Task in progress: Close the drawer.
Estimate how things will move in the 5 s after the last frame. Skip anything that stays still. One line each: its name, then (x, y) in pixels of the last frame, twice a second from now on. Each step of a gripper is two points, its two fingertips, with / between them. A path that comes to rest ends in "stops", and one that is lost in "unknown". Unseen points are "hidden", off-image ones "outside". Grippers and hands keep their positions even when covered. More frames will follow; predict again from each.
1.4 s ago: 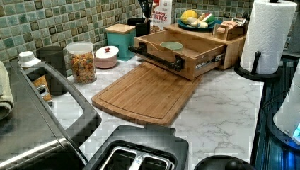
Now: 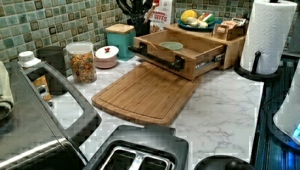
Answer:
wooden drawer with black handle: (179, 52) (179, 52) (179, 52) (179, 52) (179, 52) (179, 52) (185, 50) (196, 45) (206, 42) stops
black robot gripper: (138, 33)/(142, 32) (138, 44)/(141, 43) (138, 54)/(141, 55) (138, 63)/(141, 64) (141, 64)/(144, 65) (145, 64)/(148, 64) (154, 60)/(157, 61) (167, 55)/(169, 56) (181, 50)/(184, 51) stops

